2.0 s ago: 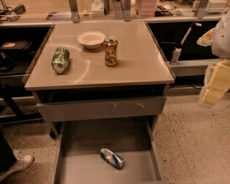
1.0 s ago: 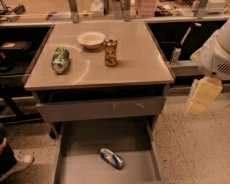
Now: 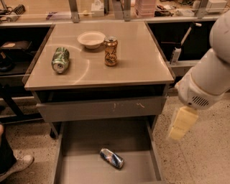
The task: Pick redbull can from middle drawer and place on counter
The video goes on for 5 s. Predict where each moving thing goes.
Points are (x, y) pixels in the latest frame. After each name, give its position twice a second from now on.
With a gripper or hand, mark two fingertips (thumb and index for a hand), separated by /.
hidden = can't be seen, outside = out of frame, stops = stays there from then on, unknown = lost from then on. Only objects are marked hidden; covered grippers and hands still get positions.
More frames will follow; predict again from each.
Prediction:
robot gripper with yellow fingers: (172, 141)/(176, 87) (151, 166)/(157, 114) (139, 176)/(146, 127) (130, 178)/(139, 134) (122, 180)/(132, 140) (116, 182)/(127, 144) (111, 183)/(123, 148) (97, 183)/(111, 148) (94, 183)/(109, 148) (95, 182)/(111, 148) (99, 175)/(118, 147)
human hand: (2, 126)/(0, 129) outside outside outside outside outside outside outside outside (1, 115)/(9, 109) (2, 118)/(15, 112)

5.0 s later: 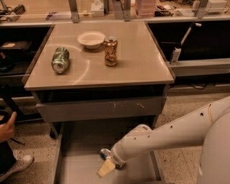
blue and silver Red Bull can: (112, 158) (112, 158) (112, 158) (112, 158) (112, 158) (112, 158) (112, 158) (110, 160) (109, 161) (107, 161) (109, 157)
robot gripper with yellow fingers: (99, 175)/(118, 147) (99, 174)/(119, 147) (98, 172)/(119, 146) (98, 172)/(119, 147) (100, 172)/(120, 149) (100, 173)/(120, 151) (101, 174)/(121, 152) (105, 168)/(115, 157) (105, 167)/(113, 158) (103, 167)/(112, 158) (105, 163)/(114, 154)
human hand: (2, 118)/(15, 112) (6, 117)/(19, 112) (9, 117)/(22, 112) (13, 119)/(25, 114) (16, 122)/(27, 118) (10, 119)/(19, 118) (5, 116)/(11, 119) (1, 118)/(5, 120) outside outside outside

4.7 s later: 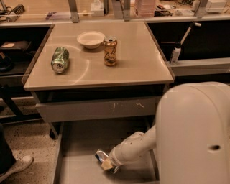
blue and silver Red Bull can: (107, 161) (111, 155) (114, 148) (119, 142) (128, 134) (137, 124) (142, 113) (147, 108) (162, 92) (164, 74) (157, 60)
robot gripper with yellow fingers: (102, 167)/(111, 158) (106, 161)/(115, 152) (109, 154)/(118, 145) (113, 148)/(122, 139) (121, 140)/(131, 131) (129, 130)/(140, 121) (134, 119)/(145, 109) (139, 113)/(150, 104) (152, 98)/(165, 88) (154, 79)/(167, 70) (147, 64)/(160, 56)

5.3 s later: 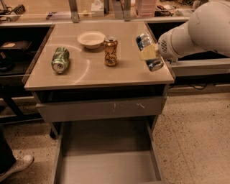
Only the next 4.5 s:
blue and silver Red Bull can: (150, 52) (141, 47) (138, 48) (138, 51) (138, 55) (138, 57) (138, 59) (139, 58) (142, 58) (144, 57)
robot gripper with yellow fingers: (141, 56)/(153, 49) (133, 52)/(144, 44) (130, 52)/(141, 44) (131, 55)/(141, 48) (131, 58)/(142, 51) (131, 60)/(142, 52) (131, 62)/(142, 54) (132, 62)/(143, 54) (128, 63)/(149, 49) (122, 64)/(154, 44)

